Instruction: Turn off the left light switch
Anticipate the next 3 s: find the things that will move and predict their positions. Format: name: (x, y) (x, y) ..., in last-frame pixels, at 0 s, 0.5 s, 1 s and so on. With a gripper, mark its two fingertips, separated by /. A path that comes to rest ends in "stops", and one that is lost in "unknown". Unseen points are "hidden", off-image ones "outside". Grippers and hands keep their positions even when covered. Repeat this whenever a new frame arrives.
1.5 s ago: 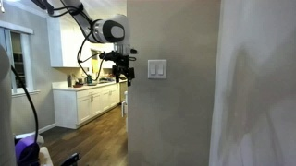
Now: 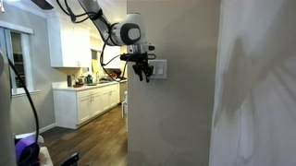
black robot gripper: (141, 81)/(148, 82) (147, 80)/(149, 80) (149, 77)/(150, 77) (151, 74)/(152, 74) (151, 73)/(153, 73) (151, 74)/(152, 74) (149, 77)/(150, 77)

